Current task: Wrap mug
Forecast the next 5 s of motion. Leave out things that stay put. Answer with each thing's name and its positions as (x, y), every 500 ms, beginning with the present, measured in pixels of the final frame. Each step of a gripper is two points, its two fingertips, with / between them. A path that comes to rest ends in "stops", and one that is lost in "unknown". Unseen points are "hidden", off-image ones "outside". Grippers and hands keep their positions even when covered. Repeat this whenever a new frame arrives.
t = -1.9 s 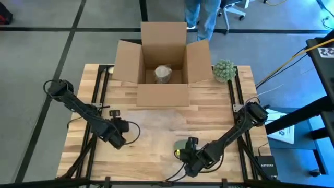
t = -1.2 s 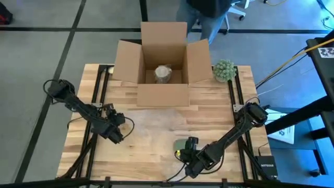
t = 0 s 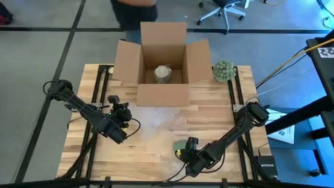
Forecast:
green mug: (182, 147) (204, 145) (202, 146) (201, 137) hidden hidden hidden hidden (212, 108) stops
clear bubble wrap sheet: (159, 137) (167, 136) (168, 136) (169, 136) (171, 137) stops
left gripper: (129, 103)/(130, 111) (129, 103)/(131, 111) (133, 110)/(131, 114) (131, 120)/(128, 122) (130, 125)/(125, 126) (129, 127)/(125, 128) (129, 129)/(124, 130) stops
right gripper: (182, 148)/(185, 147) (203, 148)/(206, 147) (202, 150)/(205, 148) (199, 140)/(202, 139) (201, 130)/(204, 128) (203, 120)/(206, 118) (206, 111)/(209, 108) (202, 120)/(207, 117) (195, 142)/(202, 138) (192, 147)/(199, 143) (191, 148)/(196, 145)

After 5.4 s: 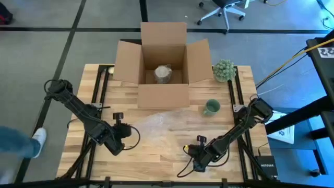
clear bubble wrap sheet: (171, 139) (164, 148) (162, 150) (162, 151) (162, 151) (163, 149) (165, 149) stops
left gripper: (129, 130)/(124, 131) (124, 133)/(121, 135) (123, 129)/(120, 132) (122, 123)/(121, 127) (122, 121)/(121, 125) (130, 127)/(130, 133) (138, 136)/(139, 144) (133, 140)/(133, 148) (131, 141)/(130, 150) stops
right gripper: (190, 148)/(194, 147) (193, 157)/(196, 156) (196, 153)/(199, 151) (199, 146)/(201, 144) (197, 136)/(201, 134) (195, 137)/(200, 133) (195, 139)/(202, 135) (198, 128)/(206, 124) (201, 115)/(209, 110) (203, 110)/(211, 106) (206, 111)/(210, 108)

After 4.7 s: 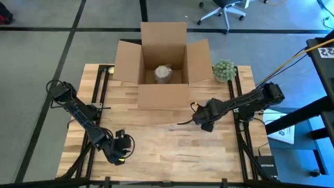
green mug: hidden hidden (183, 135) hidden hidden hidden (169, 142) stops
clear bubble wrap sheet: (167, 149) (167, 149) (167, 149) (167, 149) (167, 149) (167, 149) (167, 149) (167, 149) (167, 149) (160, 149) (155, 149)
right gripper: (204, 112)/(211, 107) (202, 116)/(206, 113) (181, 137)/(184, 135) (175, 140)/(179, 138) (169, 144)/(173, 141) (178, 143)/(184, 139) (192, 141)/(199, 136) (196, 142)/(202, 138) (197, 141)/(200, 138) (188, 145)/(190, 143) (172, 141)/(174, 139)

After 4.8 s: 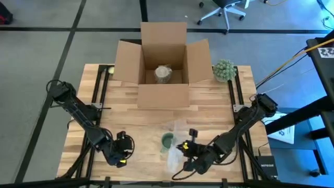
left gripper: (131, 144)/(132, 153) (140, 148)/(140, 154) (154, 143)/(154, 148) (164, 140)/(164, 144) (166, 140)/(166, 143) (166, 141)/(166, 144) (166, 141)/(166, 144) (166, 142)/(166, 145) (166, 142)/(166, 145) (163, 144)/(162, 147) (166, 143)/(166, 145)
right gripper: (176, 147)/(178, 145) (164, 133)/(167, 131) (162, 136)/(164, 134) (163, 135)/(165, 133) (162, 134)/(167, 132) (163, 135)/(169, 132) (164, 135)/(172, 132) (165, 136)/(174, 132) (164, 138)/(172, 135) (165, 140)/(170, 138) (165, 140)/(171, 138)

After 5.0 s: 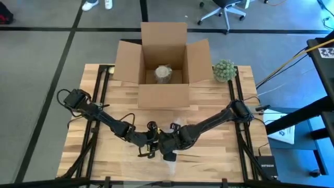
right gripper: (165, 140)/(171, 138) (167, 136)/(176, 132) (166, 138)/(174, 134) (166, 141)/(172, 139) stops

